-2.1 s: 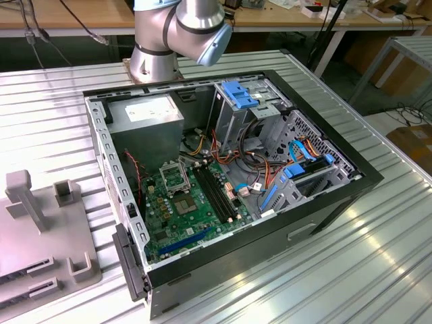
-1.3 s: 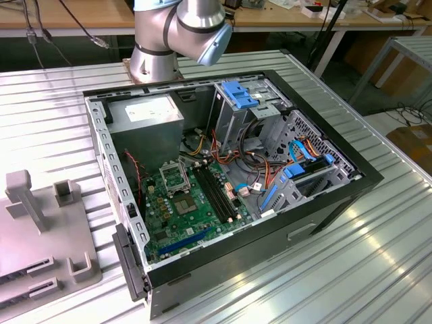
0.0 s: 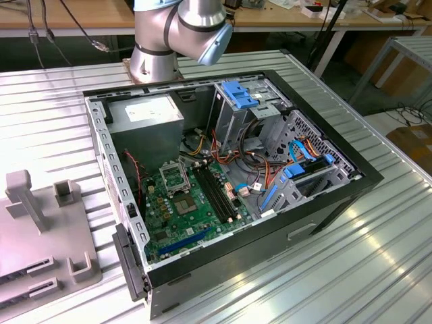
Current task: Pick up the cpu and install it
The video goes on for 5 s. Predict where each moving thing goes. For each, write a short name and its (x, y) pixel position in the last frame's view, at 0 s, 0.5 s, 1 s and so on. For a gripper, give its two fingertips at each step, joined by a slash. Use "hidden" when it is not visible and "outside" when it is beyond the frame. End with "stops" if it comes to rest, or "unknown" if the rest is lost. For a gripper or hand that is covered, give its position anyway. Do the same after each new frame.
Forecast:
square silver CPU: hidden hidden hidden hidden hidden hidden hidden (0, 159) (6, 158) (14, 156) (22, 154)
gripper: outside outside outside outside outside outside (5, 158)/outside (12, 157)/outside (22, 155)/outside (31, 153)/outside (40, 152)/(1, 160)

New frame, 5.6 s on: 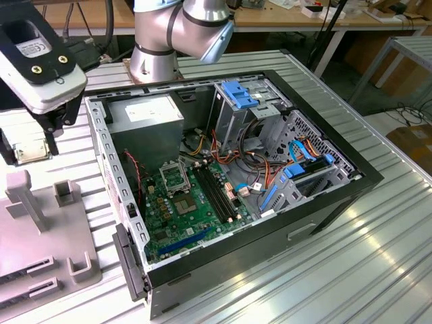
square silver CPU: (32, 152) (46, 149) (55, 146) (65, 144) (75, 143) (83, 141) (91, 140) (99, 138) (107, 137) (115, 135) (124, 133)
gripper: (54, 149)/(18, 156) (65, 147)/(30, 154) (75, 145)/(40, 152) (85, 143)/(52, 150) (93, 142)/(60, 148) (100, 140)/(68, 147) (109, 139)/(77, 145) (116, 137)/(86, 143) (123, 136)/(93, 142) (131, 134)/(102, 140) (140, 133)/(111, 139)

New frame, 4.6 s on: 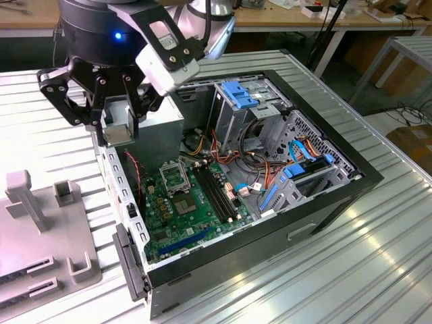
square silver CPU: (117, 135) (126, 133) (134, 131) (142, 130) (151, 129) (161, 127) (171, 125) (182, 123) (190, 122) (198, 120) (203, 120)
gripper: (132, 134)/(104, 140) (141, 133)/(113, 138) (149, 131)/(121, 137) (155, 130)/(129, 136) (164, 128)/(138, 134) (174, 126)/(150, 132) (183, 125)/(159, 130) (193, 123)/(170, 128) (204, 121)/(182, 125) (211, 119)/(189, 124) (212, 119)/(190, 124)

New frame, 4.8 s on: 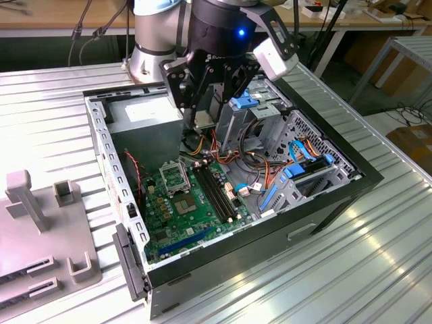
square silver CPU: (203, 119) (203, 120) (204, 120) (204, 120) (205, 124) (206, 128) (205, 130) (205, 132) (204, 134) (202, 136) (201, 138)
gripper: (211, 119)/(190, 124) (212, 119)/(191, 124) (212, 119)/(191, 124) (212, 121)/(191, 125) (215, 126)/(193, 131) (214, 127)/(192, 132) (213, 129)/(192, 134) (213, 131)/(191, 136) (212, 134)/(191, 139) (210, 136)/(189, 141) (210, 137)/(188, 142)

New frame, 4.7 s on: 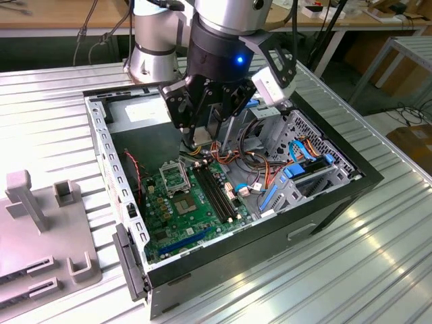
square silver CPU: (201, 137) (201, 139) (201, 140) (201, 142) (200, 143) (200, 144) stops
gripper: (210, 136)/(188, 141) (210, 138)/(188, 143) (210, 140)/(188, 146) (209, 142)/(188, 147) (209, 143)/(187, 149) (208, 145)/(187, 150) stops

